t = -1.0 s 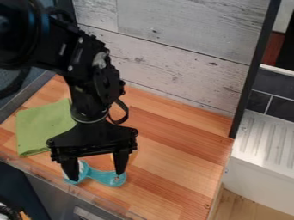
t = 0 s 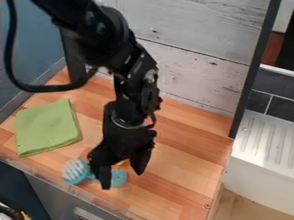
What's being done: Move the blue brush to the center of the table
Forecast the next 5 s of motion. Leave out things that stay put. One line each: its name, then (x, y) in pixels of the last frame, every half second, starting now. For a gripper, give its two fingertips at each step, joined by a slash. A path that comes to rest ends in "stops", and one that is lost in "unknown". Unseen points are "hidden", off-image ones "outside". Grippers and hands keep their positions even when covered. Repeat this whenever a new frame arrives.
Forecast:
blue brush: (93, 174) (93, 174) (93, 174) (91, 173) (93, 177) (113, 170) (136, 174) (154, 190) (140, 179) (130, 158) (127, 139)
yellow toy corn: (123, 153) hidden hidden hidden hidden hidden (123, 153) (123, 153) (122, 149) (123, 140) (130, 137)
black robot gripper: (106, 188)/(139, 174) (110, 201)/(139, 184) (108, 194)/(136, 177) (115, 187)/(130, 178) (115, 202)/(124, 197) (133, 200)/(144, 198) (154, 206)/(165, 205) (170, 218)/(181, 218) (155, 207)/(166, 206) (145, 182)/(155, 181) (145, 159)/(153, 158)

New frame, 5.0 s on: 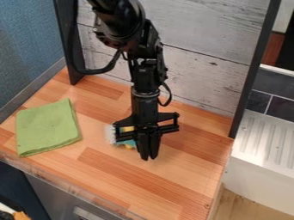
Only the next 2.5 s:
blue brush: (127, 139) (122, 128) (117, 114) (114, 114) (117, 128) (124, 143)
yellow toy corn: (130, 137) (134, 126) (143, 117) (148, 112) stops
black robot gripper: (145, 159)/(153, 158) (140, 148)/(148, 147) (135, 132)/(142, 130) (130, 132)/(138, 131) (131, 151)/(139, 150) (124, 161)/(147, 158)

